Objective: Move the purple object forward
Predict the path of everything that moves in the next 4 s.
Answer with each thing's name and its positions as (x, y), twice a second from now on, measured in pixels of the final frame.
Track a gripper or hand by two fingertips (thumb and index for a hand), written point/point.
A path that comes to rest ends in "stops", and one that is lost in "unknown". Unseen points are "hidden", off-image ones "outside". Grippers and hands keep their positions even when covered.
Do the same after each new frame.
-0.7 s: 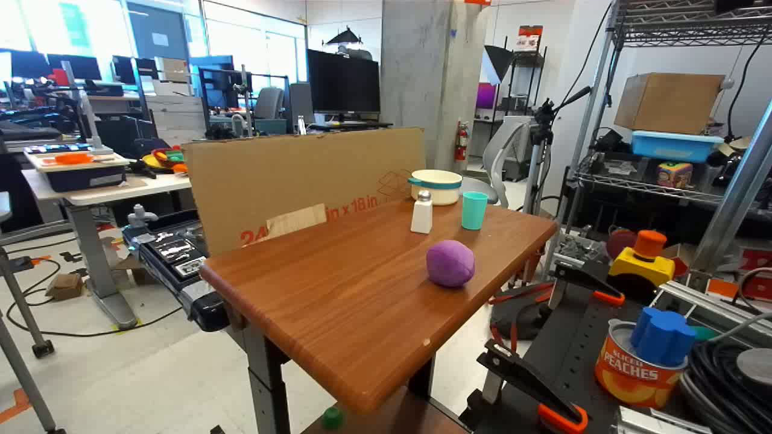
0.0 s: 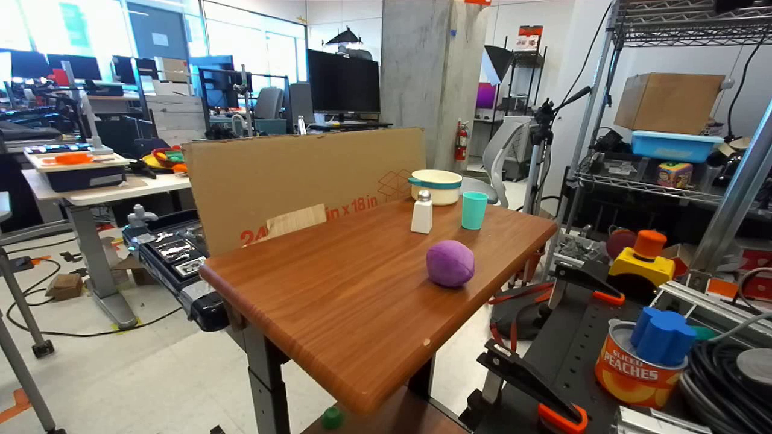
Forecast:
purple plush ball: (450, 263) (450, 263) (450, 263) (450, 263) (450, 263) (401, 214) (353, 166) (315, 149) (328, 209)
human hand: outside outside outside outside outside outside outside (737, 239)/(725, 256) (747, 252)/(738, 266)
gripper: (736, 8)/outside (664, 51)/(673, 52) (555, 135)/(523, 145) (503, 201)/(464, 215) (478, 244)/(437, 262) (456, 266)/(433, 277) (376, 200)/(360, 200) (310, 154)/(293, 150) (331, 226)/(317, 226)

